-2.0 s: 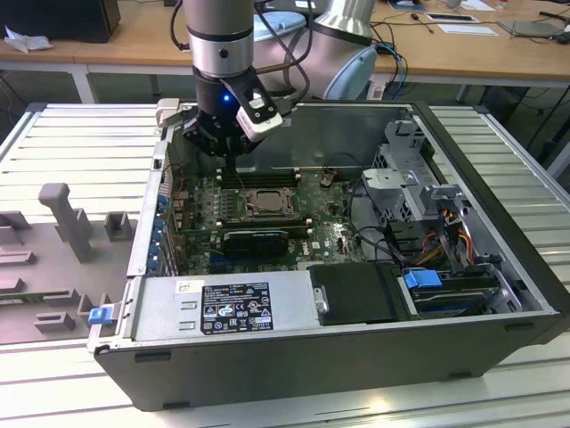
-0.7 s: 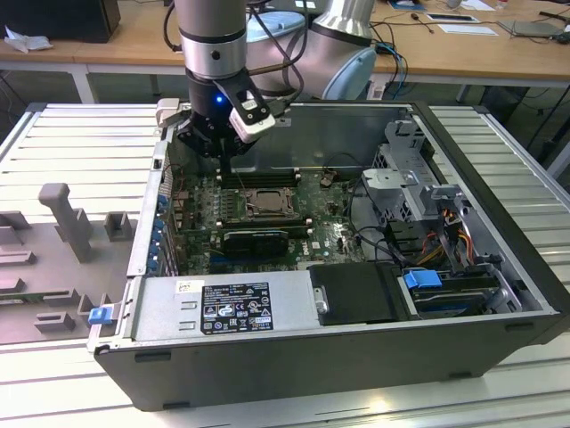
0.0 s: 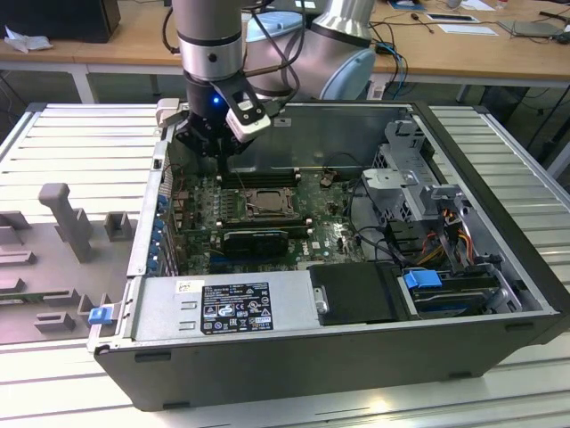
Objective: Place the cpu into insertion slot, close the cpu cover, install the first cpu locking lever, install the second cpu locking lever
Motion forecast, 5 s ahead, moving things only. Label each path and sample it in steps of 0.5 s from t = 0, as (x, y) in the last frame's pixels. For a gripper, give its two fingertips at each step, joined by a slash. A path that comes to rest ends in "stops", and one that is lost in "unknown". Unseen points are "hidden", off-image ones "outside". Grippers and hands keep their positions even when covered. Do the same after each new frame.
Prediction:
thin metal CPU locking lever: (240, 178) (240, 178) (241, 178) (243, 178) (245, 178) (258, 180) (265, 181) stops
gripper: (224, 174)/(223, 174) (224, 170)/(223, 170) (228, 169)/(228, 169) (232, 169)/(232, 169) (241, 169)/(240, 169) (246, 169)/(246, 169) (253, 169)/(253, 169) (254, 167)/(254, 167) (254, 170)/(254, 170) (256, 175)/(255, 175) (256, 176)/(255, 176)

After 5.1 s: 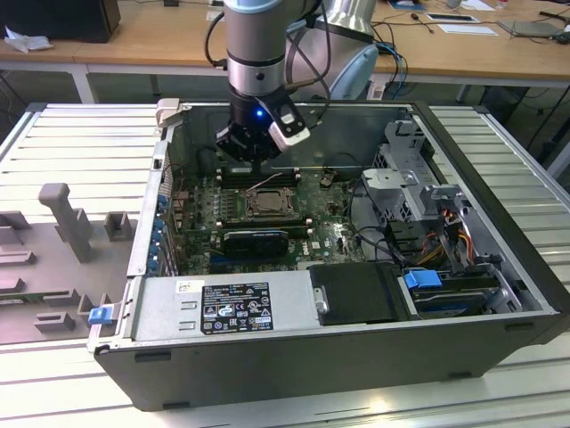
gripper: (256, 176)/(256, 176) (258, 176)/(258, 176) (260, 177)/(260, 177) (264, 177)/(263, 177) (266, 177)/(266, 177) (271, 178)/(270, 178) stops

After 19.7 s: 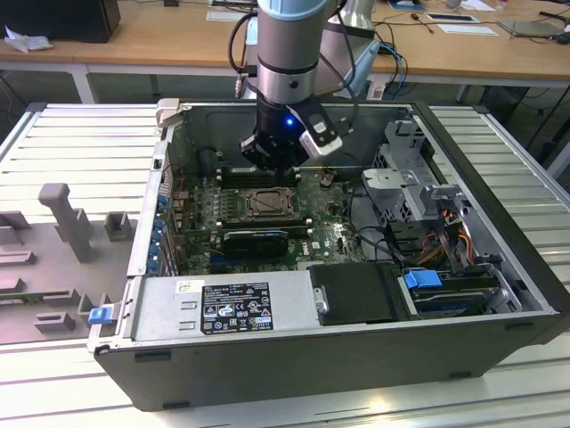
gripper: (278, 184)/(278, 184) (279, 190)/(279, 190) (279, 193)/(279, 193) (280, 191)/(279, 191) (278, 193)/(278, 193) (278, 196)/(278, 196) (279, 205)/(279, 205) (277, 208)/(276, 208) (273, 210)/(273, 210) (266, 207)/(266, 207) (260, 209)/(260, 209)

